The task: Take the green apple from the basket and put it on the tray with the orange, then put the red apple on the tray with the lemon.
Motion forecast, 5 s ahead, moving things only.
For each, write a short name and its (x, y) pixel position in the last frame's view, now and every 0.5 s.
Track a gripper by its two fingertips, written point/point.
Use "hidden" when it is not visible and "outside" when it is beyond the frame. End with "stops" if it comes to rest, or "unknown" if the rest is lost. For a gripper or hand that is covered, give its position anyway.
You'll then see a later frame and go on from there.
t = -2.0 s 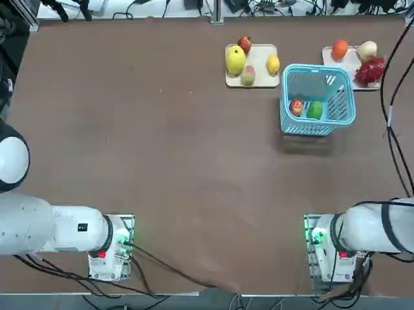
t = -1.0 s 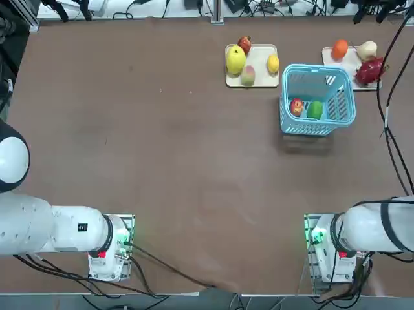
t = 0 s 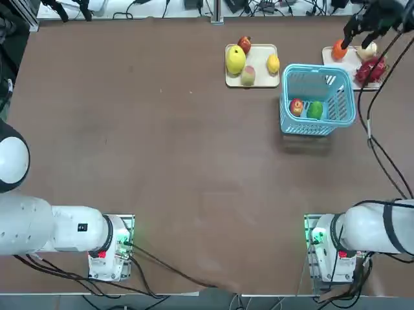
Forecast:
green apple: (315, 110) (315, 110) (315, 110) (315, 110) (315, 110) (315, 110) (316, 109) (319, 103) (330, 87) (342, 67) (351, 54)
right gripper: (343, 48)/(364, 48) (330, 76)/(348, 76) (323, 88)/(340, 87) (319, 95)/(335, 94) (314, 102)/(330, 102) (311, 108)/(325, 108) (310, 108)/(324, 108) (313, 102)/(327, 102) (323, 85)/(338, 84) (335, 65)/(351, 63) (344, 52)/(360, 50)

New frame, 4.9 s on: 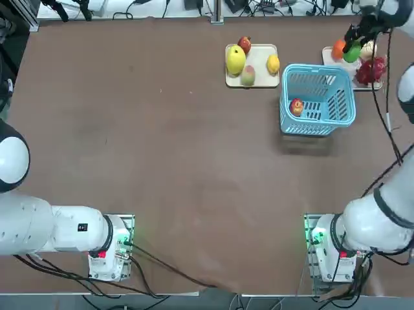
green apple: (352, 52) (348, 59) (344, 66) (343, 67) (343, 67) (343, 67) hidden hidden hidden hidden hidden
right gripper: (345, 50)/(361, 48) (341, 57)/(356, 57) (337, 64)/(351, 65) (340, 56)/(356, 55) (341, 47)/(359, 47) (329, 55)/(348, 57) (303, 80)/(321, 85) (293, 89)/(309, 96) (292, 95)/(307, 102) (291, 98)/(306, 105) (290, 101)/(304, 107)

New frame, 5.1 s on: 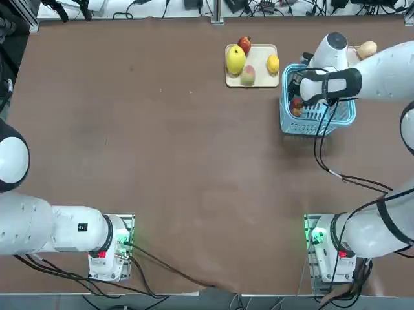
red apple: (296, 107) (296, 107) (296, 107) (296, 107) (301, 99) (317, 74) (306, 48) (283, 53) (269, 61) (265, 66) (263, 66)
right gripper: (290, 101)/(304, 107) (289, 103)/(303, 108) (290, 104)/(303, 109) (290, 103)/(302, 108) (294, 94)/(309, 99) (309, 68)/(327, 72) (298, 42)/(316, 47) (276, 49)/(292, 53) (262, 57)/(276, 61) (257, 61)/(272, 66) (256, 61)/(271, 66)

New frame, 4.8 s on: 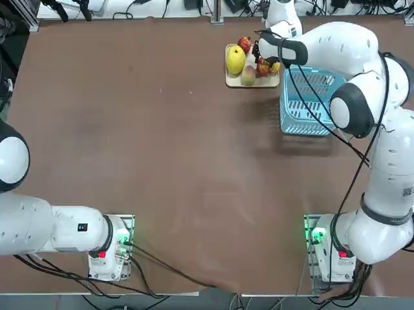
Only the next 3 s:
right gripper: (256, 63)/(270, 67) (256, 59)/(272, 64) (278, 36)/(295, 41) (303, 16)/(322, 19) outside outside outside

